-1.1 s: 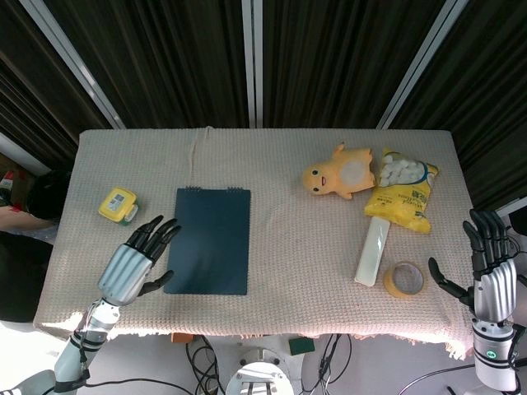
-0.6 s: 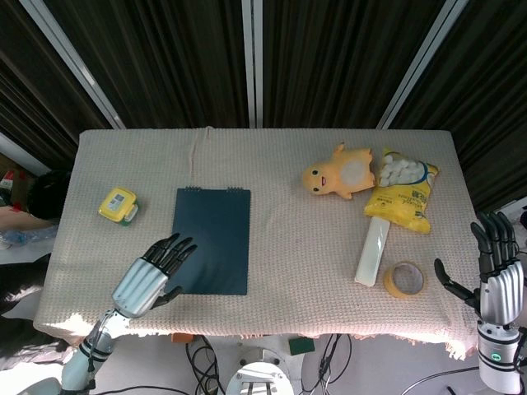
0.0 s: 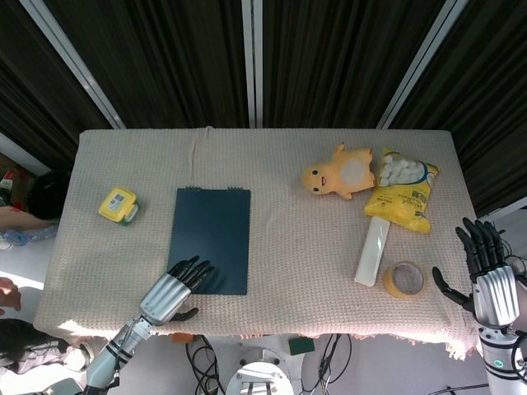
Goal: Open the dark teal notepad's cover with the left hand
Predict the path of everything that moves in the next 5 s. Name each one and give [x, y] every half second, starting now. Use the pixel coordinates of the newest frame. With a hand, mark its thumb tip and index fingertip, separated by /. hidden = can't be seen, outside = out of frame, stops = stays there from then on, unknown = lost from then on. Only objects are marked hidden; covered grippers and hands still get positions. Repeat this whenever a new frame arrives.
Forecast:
dark teal spiral notepad: [210, 240] [210, 240] [210, 240] [210, 240] [210, 238] [211, 236] [212, 232] [212, 231] [207, 244] [194, 281] [194, 282]
left robot hand: [197, 310]/[213, 268] [195, 296]/[206, 264] [193, 293]/[203, 266] [191, 289]/[203, 264] [190, 286]/[202, 263] [190, 283]/[200, 261] [191, 276]/[196, 259] [190, 273]/[193, 263] [182, 286]/[184, 277] [159, 322]/[161, 312] [163, 276]/[165, 267]

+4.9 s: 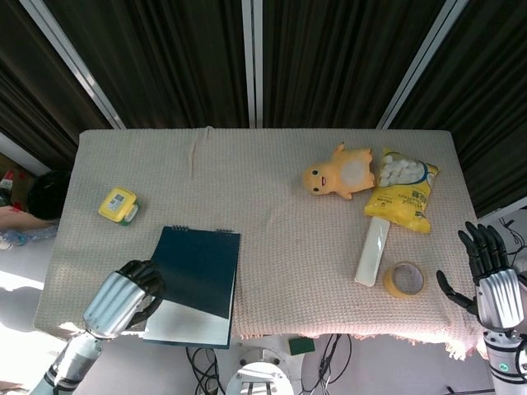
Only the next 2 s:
dark teal spiral notepad: [194, 285] [194, 268] [195, 232] stops
left robot hand: [160, 298]/[162, 288] [175, 195]/[175, 186] [176, 137]/[169, 121] [192, 166]/[172, 112] [147, 259]/[137, 204]
right robot hand: [439, 272]/[459, 231] [437, 265]/[455, 224] [437, 257]/[455, 215] [437, 259]/[454, 218] [459, 270]/[479, 228]

